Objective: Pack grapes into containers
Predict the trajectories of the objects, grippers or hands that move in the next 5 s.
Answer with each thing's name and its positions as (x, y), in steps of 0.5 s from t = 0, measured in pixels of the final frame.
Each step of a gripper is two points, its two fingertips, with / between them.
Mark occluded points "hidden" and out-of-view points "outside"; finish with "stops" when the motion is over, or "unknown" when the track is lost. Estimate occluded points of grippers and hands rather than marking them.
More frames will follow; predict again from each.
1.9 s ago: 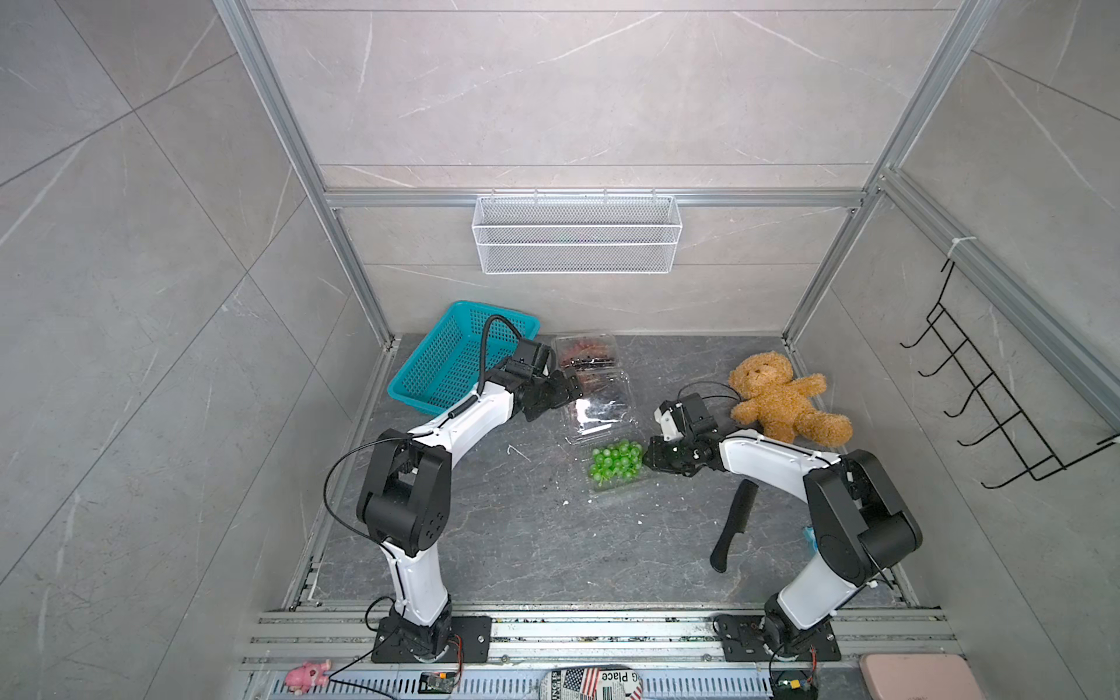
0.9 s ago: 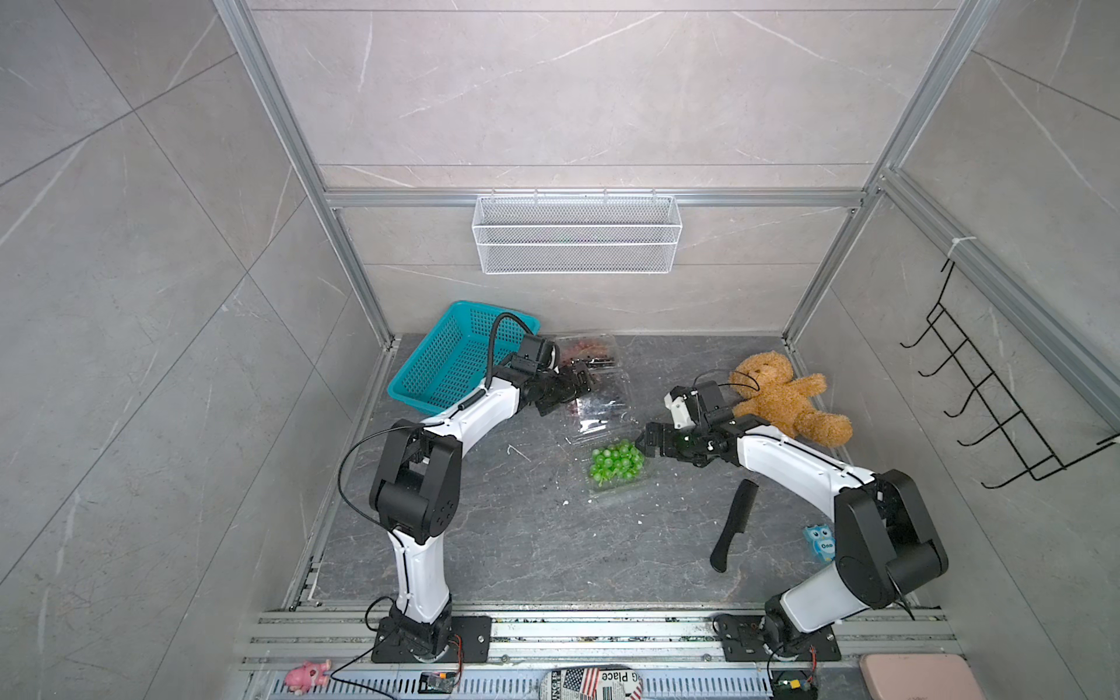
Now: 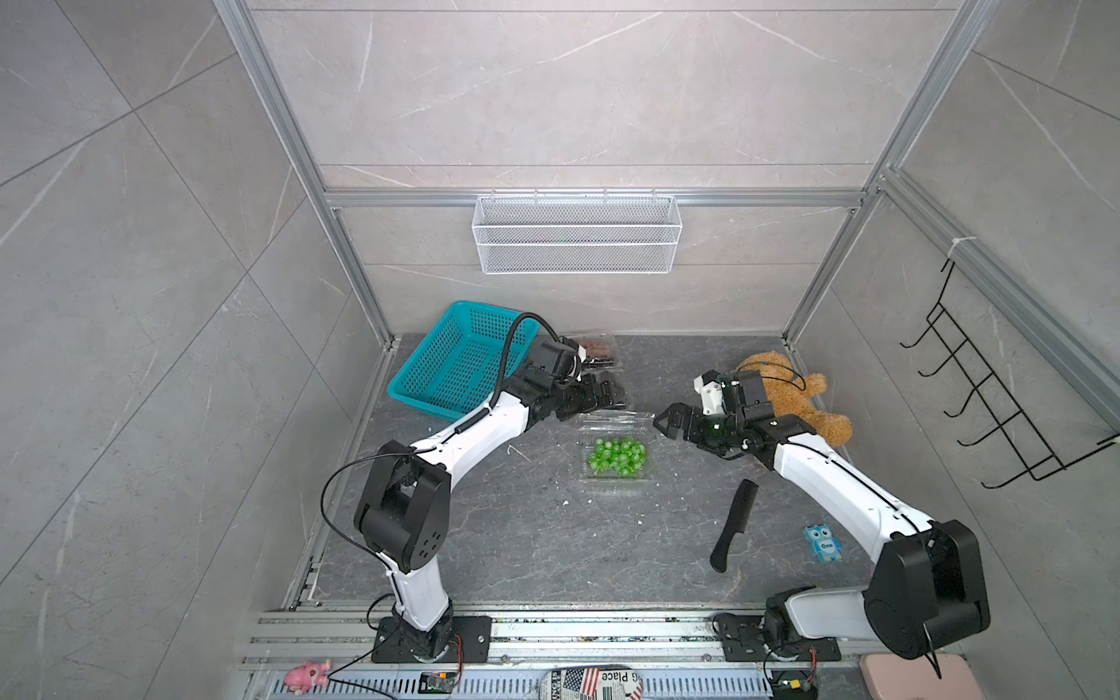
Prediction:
robot's left gripper: (589, 404)/(623, 393) (585, 429)/(622, 420) (582, 451)/(619, 443) (590, 448)/(627, 440) (591, 454)/(628, 445) (584, 459)/(619, 450) (587, 460)/(622, 450) (586, 461)/(620, 451) (583, 448)/(620, 437) stops
robot's right gripper: (655, 423)/(688, 436) (649, 421)/(679, 437) (634, 459)/(659, 469) (632, 468)/(654, 477) (630, 467)/(651, 475) (624, 458)/(646, 464) (625, 457)/(647, 463) (632, 455)/(656, 461) (629, 453)/(649, 458) (623, 453)/(644, 458) (642, 460)/(664, 467)

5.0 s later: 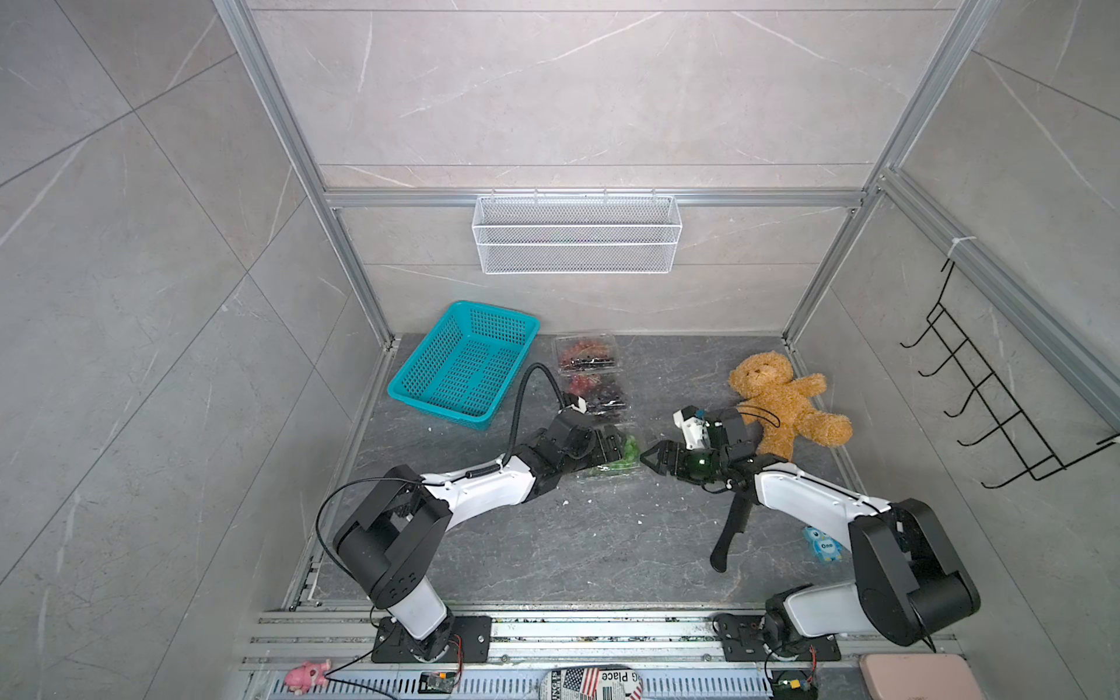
robot's left gripper: (589, 450)/(625, 439) (586, 452)/(622, 441) (585, 452)/(622, 441) (585, 452)/(622, 441) (585, 453)/(621, 442) (585, 453)/(621, 442) (578, 453)/(616, 442) (541, 458)/(580, 446) (528, 489)/(563, 469) (557, 452)/(590, 432) (563, 446)/(594, 427)
robot's right gripper: (641, 458)/(663, 466) (649, 472)/(662, 480) (650, 468)/(657, 474) (647, 468)/(653, 473) (646, 466)/(649, 470) (646, 466)/(648, 468) (648, 460)/(654, 466) (648, 430)/(672, 445) (637, 440)/(665, 450) (625, 446)/(648, 454) (623, 458)/(644, 466)

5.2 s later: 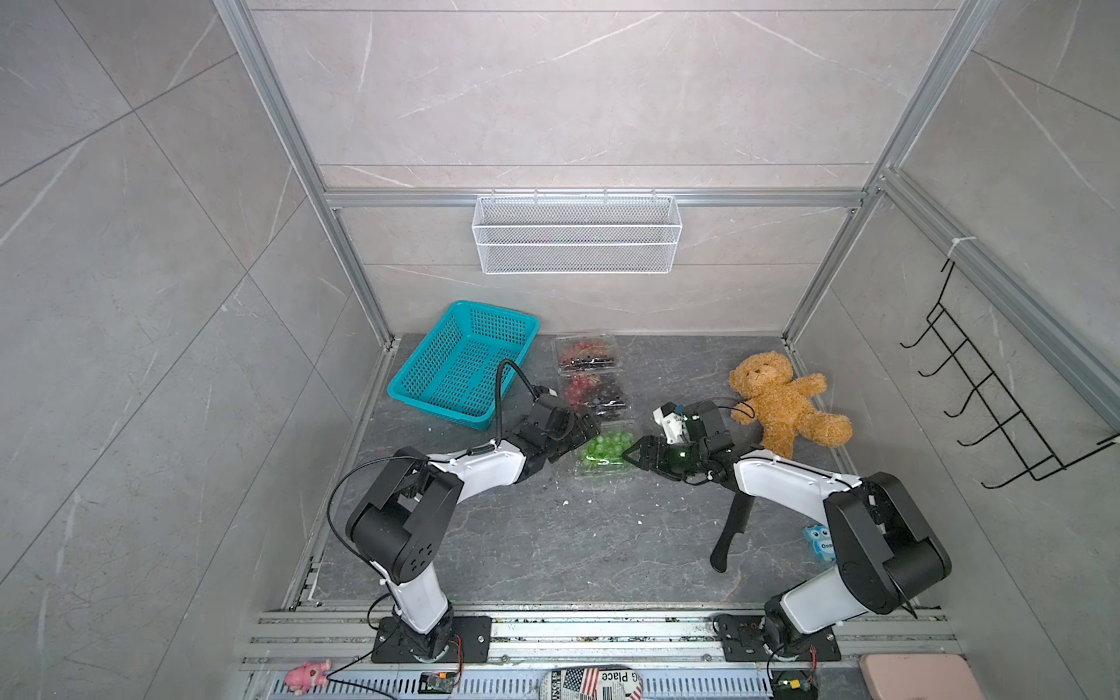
robot's left gripper: (569, 440)/(600, 420) (543, 453)/(575, 433) (553, 480)/(567, 468) (564, 476)/(575, 465) (570, 475)/(580, 466) (578, 478)/(585, 471) (574, 471)/(580, 465) (576, 469)/(580, 464) stops

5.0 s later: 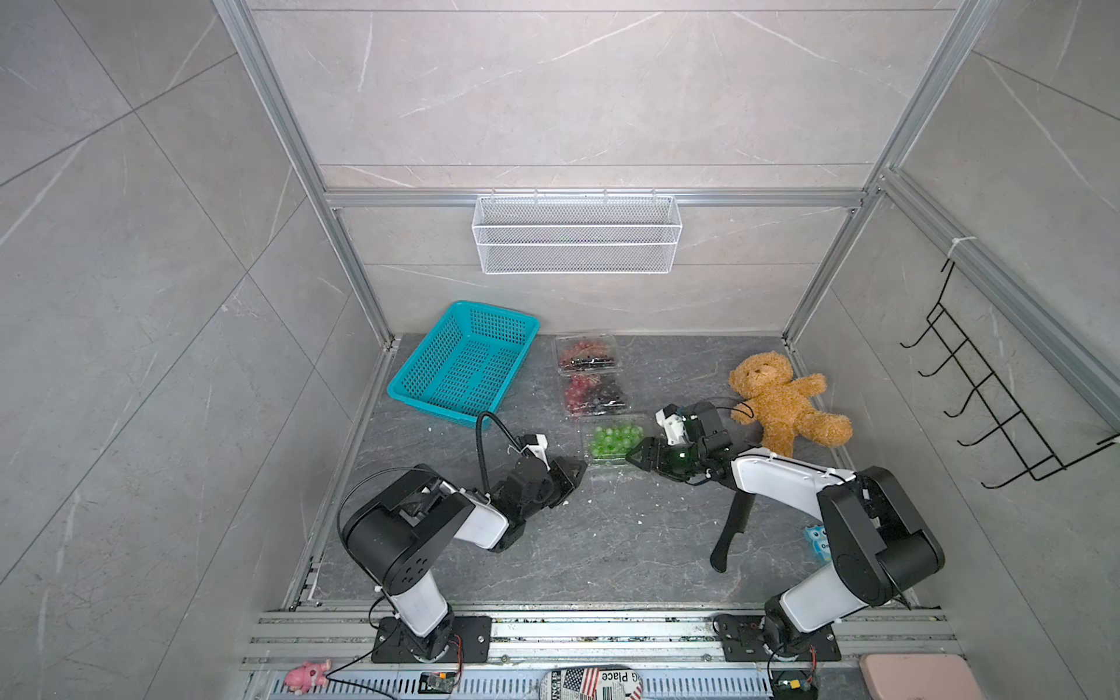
robot's left gripper: (584, 468)/(587, 465) (576, 452)/(596, 439) (580, 450)/(606, 437) (560, 456)/(591, 437) (560, 457)/(590, 438) (556, 455)/(586, 435) (552, 453)/(583, 433) (549, 452)/(580, 433) (501, 441)/(542, 429) (390, 477)/(434, 452) (370, 478)/(411, 452)
robot's right gripper: (627, 458)/(648, 465) (631, 436)/(663, 446) (628, 436)/(655, 442) (617, 436)/(642, 441) (615, 436)/(640, 440) (612, 434)/(638, 439) (611, 434)/(640, 439) (612, 432)/(646, 439) (652, 403)/(689, 413) (713, 425)/(757, 440) (742, 425)/(788, 442)

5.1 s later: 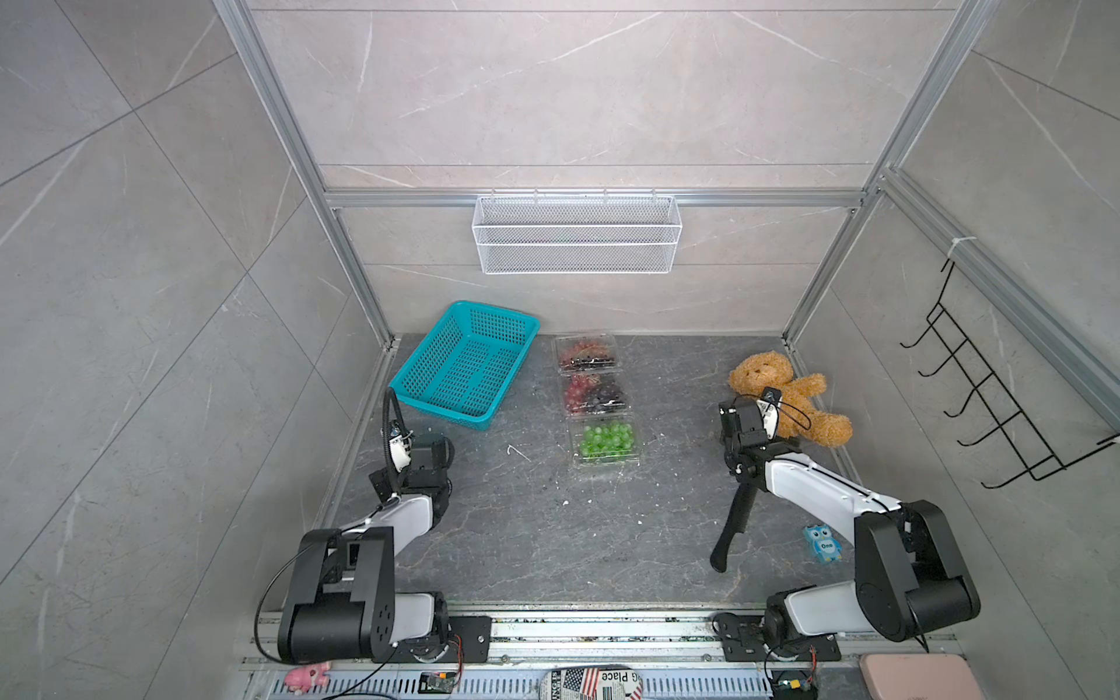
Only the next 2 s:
robot's left gripper: (376, 475)/(417, 451) (391, 456)/(434, 438) (405, 449)/(448, 438) stops
robot's right gripper: (743, 426)/(789, 442) (739, 428)/(785, 443) (731, 422)/(777, 435) (719, 432)/(764, 439) (722, 426)/(766, 434)

